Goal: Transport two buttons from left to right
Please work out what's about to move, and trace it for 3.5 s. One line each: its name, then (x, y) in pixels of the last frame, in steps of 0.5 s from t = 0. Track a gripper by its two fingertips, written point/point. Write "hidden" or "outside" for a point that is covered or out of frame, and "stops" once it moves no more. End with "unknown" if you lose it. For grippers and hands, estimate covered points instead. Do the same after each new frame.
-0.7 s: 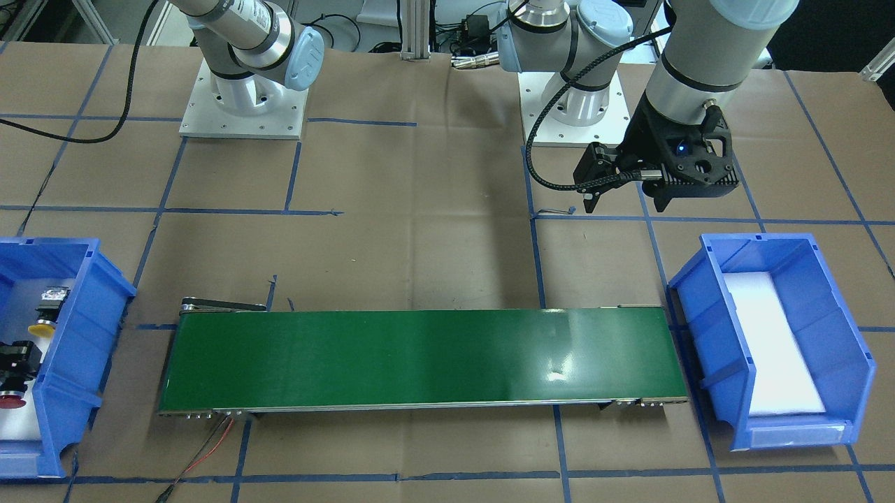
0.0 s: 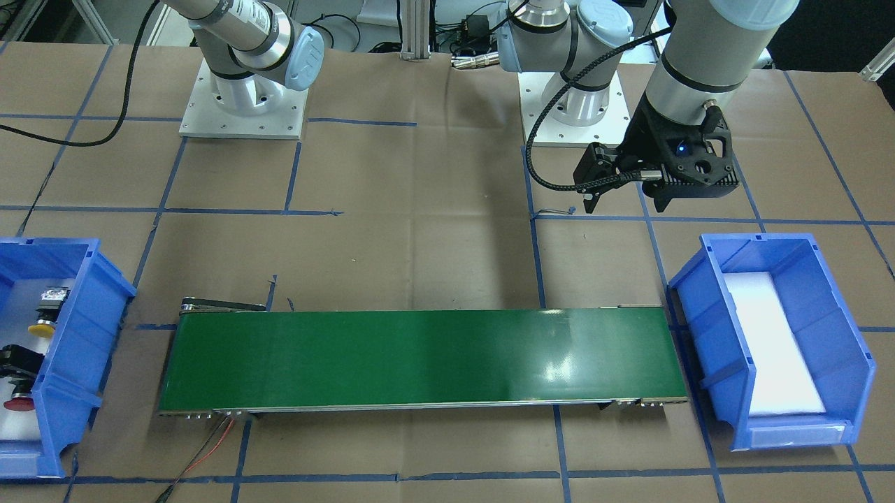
robot's right gripper: (37, 378)/outside outside (134, 301)/(49, 295) (238, 264)/(159, 259) (239, 257)/(160, 252) (238, 201)/(159, 195) (243, 174)/(167, 168) (243, 174)/(168, 168)

